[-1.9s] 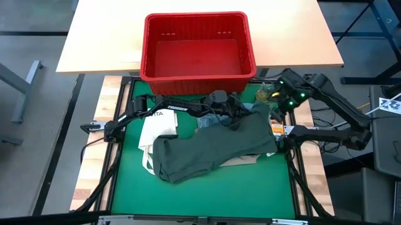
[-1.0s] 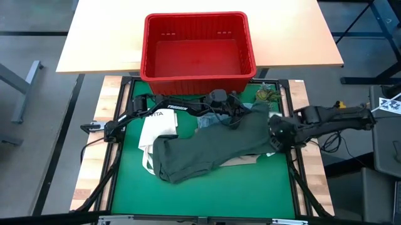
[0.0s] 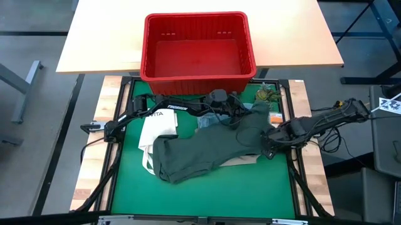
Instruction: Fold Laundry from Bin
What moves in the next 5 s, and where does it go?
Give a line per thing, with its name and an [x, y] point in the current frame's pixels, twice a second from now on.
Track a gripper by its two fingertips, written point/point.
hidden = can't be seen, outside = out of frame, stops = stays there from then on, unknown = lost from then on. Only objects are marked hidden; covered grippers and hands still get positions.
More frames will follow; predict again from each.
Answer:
dark green garment: [212, 145] [212, 145] [211, 145] [208, 145] [204, 146] [194, 150] [188, 154] [184, 156] [182, 158] stops
left gripper: [253, 113]/[253, 111] [253, 113]/[253, 111] [253, 113]/[253, 110] [247, 110]/[248, 108] [234, 109]/[236, 108] [219, 122]/[221, 121] [201, 136]/[203, 135] [188, 153]/[190, 152] [180, 170]/[181, 169] [175, 179]/[177, 177] [174, 180]/[178, 178]
right gripper: [259, 141]/[263, 151] [255, 143]/[258, 150] [255, 145]/[256, 148] [249, 146]/[250, 147] [238, 147]/[239, 149] [224, 154]/[224, 156] [208, 165]/[209, 167] [193, 174]/[194, 176] [182, 178]/[183, 180] [179, 176]/[180, 178] [179, 174]/[180, 178]

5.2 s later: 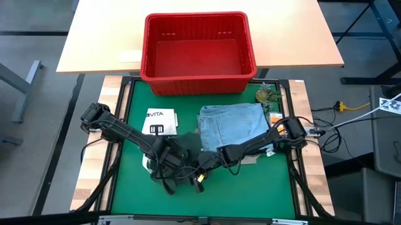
left gripper: [171, 181]/[179, 177] [170, 177]/[179, 171] [171, 176]/[179, 171] [167, 172]/[172, 168] [163, 175]/[166, 172] [164, 176]/[167, 174] [169, 184]/[172, 182] [161, 190]/[163, 188] [155, 194]/[157, 192] [157, 194]/[162, 190] [153, 192]/[160, 188]
right gripper: [179, 171]/[181, 178] [186, 150]/[189, 158] [181, 145]/[184, 153] [183, 145]/[186, 152] [186, 147]/[188, 151] [192, 147]/[193, 149] [193, 158]/[194, 161] [193, 161]/[194, 164] stops

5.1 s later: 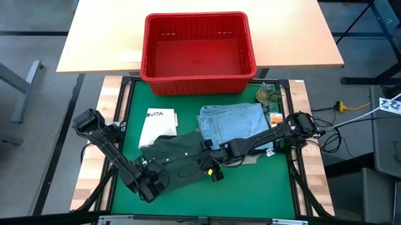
left gripper: [152, 192]/[159, 187] [154, 188]/[162, 182] [164, 173]/[171, 167] [180, 149]/[187, 142] [186, 137]/[193, 131] [188, 132]/[195, 126] [189, 132]/[195, 126] [187, 133]/[194, 128] [170, 134]/[178, 129] [154, 140]/[162, 135] [156, 147]/[164, 141]
right gripper: [192, 161]/[194, 164] [194, 160]/[195, 164] [196, 156]/[198, 162] [198, 157]/[201, 166] [202, 160]/[205, 169] [204, 161]/[207, 171] [202, 159]/[205, 169] [195, 154]/[199, 163] [194, 155]/[195, 159] [194, 156]/[195, 158] [190, 149]/[191, 151]

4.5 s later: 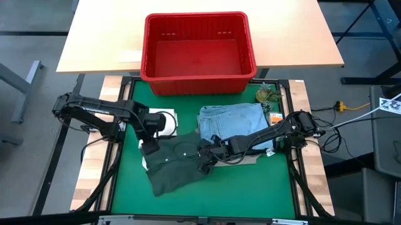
dark green garment: [177, 162] [176, 160] [176, 157] [177, 153] [185, 138] [193, 126] [205, 121] [218, 121] [230, 122] [233, 123] [233, 123]
white tote bag: [158, 137] [158, 136] [158, 136] [159, 135] [161, 130] [163, 127] stops
left gripper: [154, 140]/[162, 135] [156, 147]/[164, 141] [158, 154]/[165, 147] [160, 159]/[167, 152] [164, 158]/[170, 150] [168, 153]/[174, 144] [172, 147]/[178, 138] [175, 142]/[180, 133] [179, 139]/[184, 129] [189, 143]/[194, 133] [204, 147]/[208, 137]
right gripper: [194, 156]/[195, 158] [190, 149]/[191, 151] [186, 141]/[186, 143] [184, 132]/[185, 134] [194, 120]/[195, 121] [204, 109]/[205, 111] [218, 108]/[219, 110] [234, 112]/[234, 114] [247, 116]/[247, 117] [249, 118]/[250, 120] [249, 119]/[250, 121]

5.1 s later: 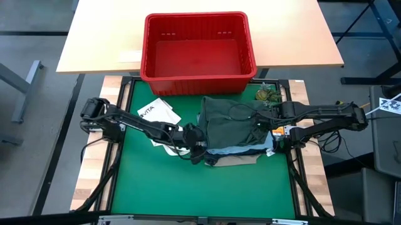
left gripper: [207, 148]/[211, 137] [206, 146]/[210, 137] [206, 145]/[209, 137] [206, 144]/[208, 136] [202, 143]/[205, 134] [202, 139]/[205, 130] [206, 138]/[208, 131] [210, 134]/[211, 132] [206, 133]/[207, 131] [201, 133]/[202, 128] [196, 130]/[198, 121]
right gripper: [249, 119]/[250, 121] [253, 119]/[254, 121] [257, 120]/[258, 122] [261, 120]/[262, 122] [259, 121]/[259, 124] stops

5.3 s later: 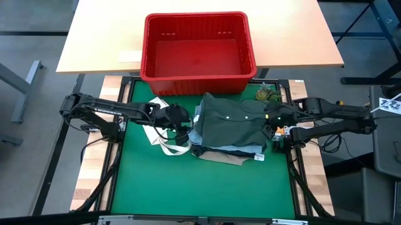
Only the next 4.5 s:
left gripper: [192, 129]/[195, 117] [194, 129]/[196, 117] [200, 128]/[202, 117] [206, 127]/[207, 117] [206, 125]/[207, 118] [201, 123]/[202, 119] [196, 122]/[198, 115] [200, 119]/[205, 110] [210, 117]/[214, 108] [212, 117]/[216, 110]
right gripper: [260, 119]/[262, 127] [268, 118]/[270, 128] [262, 129]/[265, 138] [255, 139]/[259, 148] [251, 146]/[254, 154] [251, 146]/[254, 154] [252, 146]/[255, 154] [255, 134]/[258, 143] [256, 119]/[258, 128] [251, 113]/[253, 122]

